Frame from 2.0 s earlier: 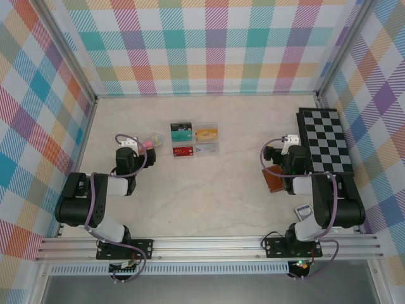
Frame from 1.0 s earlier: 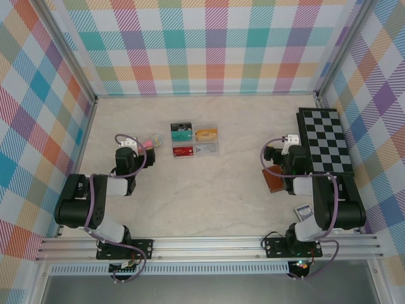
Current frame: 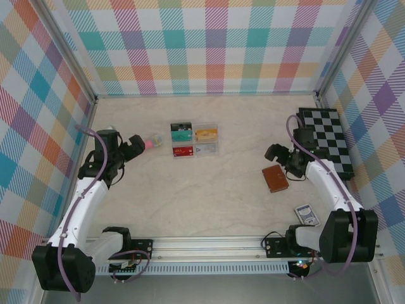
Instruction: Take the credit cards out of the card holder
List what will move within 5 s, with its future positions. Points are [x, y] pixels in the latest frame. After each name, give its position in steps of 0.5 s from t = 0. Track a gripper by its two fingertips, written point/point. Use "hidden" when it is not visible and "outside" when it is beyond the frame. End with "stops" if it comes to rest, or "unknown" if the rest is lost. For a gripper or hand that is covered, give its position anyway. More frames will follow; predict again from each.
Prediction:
brown leather card holder: [275, 179] [275, 179] [261, 179] [243, 182] [226, 185] [217, 186] [215, 186] [214, 185] [210, 184] [193, 177] [176, 175]
robot's left gripper: [119, 150]/[140, 141] [121, 152]/[142, 143] [122, 152]/[143, 144] [130, 154]/[150, 146] [158, 168]/[173, 161] [184, 185]/[194, 180] [202, 188]/[208, 184] [206, 187]/[212, 183] [210, 184]/[212, 183] [189, 172]/[191, 172] [176, 170]/[178, 171]
robot's right gripper: [272, 155]/[291, 166] [271, 171]/[289, 180] [257, 173]/[274, 179] [232, 168]/[250, 173] [230, 175]/[245, 179] [212, 182]/[226, 185] [218, 178]/[226, 180] [219, 180]/[225, 182] [219, 180]/[225, 182] [225, 164]/[243, 168] [238, 161]/[260, 167]

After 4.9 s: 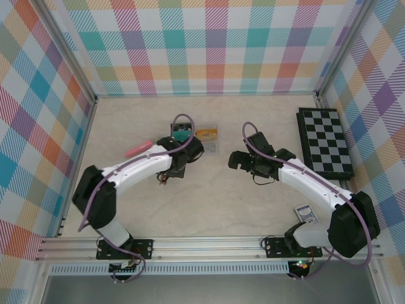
brown leather card holder: [168, 174] [196, 181] [198, 184] [199, 186] [199, 186] [203, 189] [206, 193] [210, 195] [217, 192] [219, 193] [215, 194]
robot's left gripper: [168, 169]/[170, 169] [197, 179]/[208, 185] [178, 173]/[201, 176] [151, 181]/[173, 174] [147, 184]/[167, 176] [152, 185]/[171, 176] [167, 192]/[183, 183] [174, 193]/[188, 185] [182, 196]/[194, 188] [201, 197]/[211, 190] [207, 199]/[213, 193]
robot's right gripper: [235, 161]/[257, 166] [254, 163]/[275, 173] [233, 165]/[252, 171] [197, 170]/[217, 169] [196, 174]/[215, 170] [214, 177]/[234, 174] [216, 182]/[235, 179] [204, 187]/[220, 181] [215, 184]/[230, 181] [217, 186]/[231, 187] [216, 189]/[226, 191]

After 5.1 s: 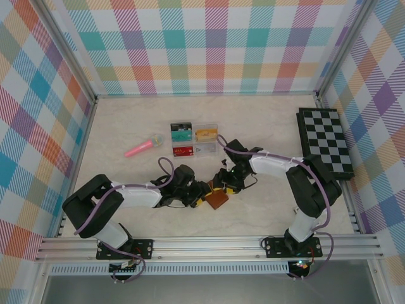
brown leather card holder: [215, 194] [212, 194] [212, 191] [212, 189] [211, 189] [210, 189] [210, 189] [209, 188] [207, 190] [207, 188] [199, 180]
robot's left gripper: [207, 199]/[213, 193] [207, 199]/[213, 194] [208, 193]/[211, 192] [209, 190]/[210, 190] [208, 190]/[209, 190] [208, 190]/[209, 190] [207, 190]/[207, 189] [206, 189]/[206, 189] [202, 191]/[206, 189] [183, 184]/[200, 176] [156, 180]/[175, 170]
robot's right gripper: [216, 189]/[225, 191] [214, 189]/[223, 191] [214, 186]/[222, 190] [216, 180]/[225, 182] [211, 185]/[219, 184] [213, 185]/[218, 184] [219, 183]/[220, 183] [221, 183]/[228, 183] [219, 180]/[222, 180] [219, 175]/[220, 175] [203, 165]/[203, 165]

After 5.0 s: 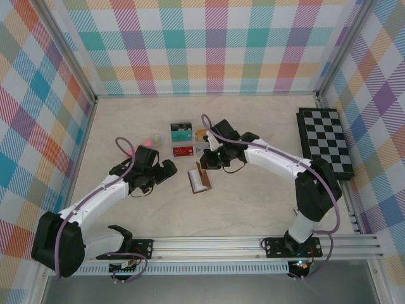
brown leather card holder: [199, 180] [190, 182] [197, 181] stops
robot's left gripper: [156, 180]/[175, 170] [151, 185]/[169, 175] [163, 186]/[179, 176] [180, 185]/[190, 179] [187, 181]/[194, 177] [191, 181]/[195, 179] [202, 181]/[205, 179] [209, 181]/[215, 179] [207, 184]/[211, 182] [197, 180]/[202, 178] [192, 182]/[196, 181]
robot's right gripper: [203, 165]/[203, 165] [197, 165]/[197, 165] [221, 173]/[221, 173] [226, 177]/[226, 177] [226, 178]/[226, 178] [225, 178]/[226, 178] [225, 178]/[225, 178] [225, 178]/[225, 178] [225, 178]/[225, 178] [220, 172]/[225, 172] [218, 165]/[224, 165]

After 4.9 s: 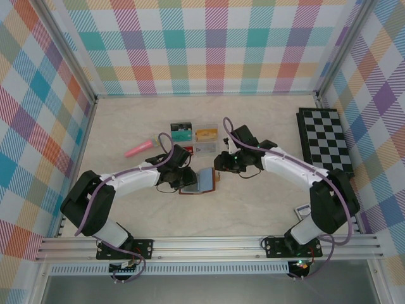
robot's left gripper: [193, 182]/[197, 181] [188, 180]/[192, 179] [187, 184]/[191, 183] [187, 184]/[191, 183] [187, 184]/[191, 183] [182, 184]/[190, 182] [187, 183]/[193, 181] [187, 185]/[194, 183] [193, 181]/[199, 179] [186, 183]/[193, 181] [189, 183]/[194, 181]
robot's right gripper: [217, 166]/[223, 167] [208, 173]/[214, 172] [208, 175]/[216, 175] [207, 177]/[211, 177] [206, 177]/[207, 177] [213, 173]/[215, 173] [214, 174]/[215, 174] stops

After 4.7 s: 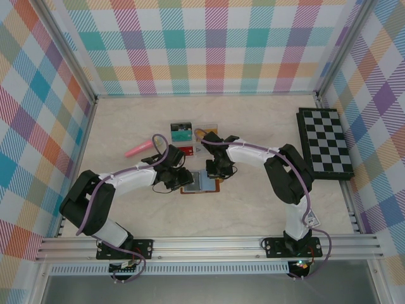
brown leather card holder: [200, 181] [200, 182] [196, 183] [187, 185] [182, 186] stops
robot's left gripper: [187, 182]/[193, 181] [191, 182]/[195, 180] [193, 181]/[195, 180] [180, 182]/[181, 182] [189, 179]/[199, 177] [180, 173]/[190, 168] [178, 180]/[182, 177] [181, 182]/[185, 178] [181, 183]/[185, 180] [182, 183]/[187, 181] [185, 182]/[188, 181]
robot's right gripper: [215, 176]/[216, 176] [215, 176]/[216, 176] [214, 176]/[217, 176] [204, 163]/[216, 163] [211, 162]/[225, 163] [208, 162]/[217, 163] [189, 178]/[193, 178] [192, 182]/[196, 182] stops

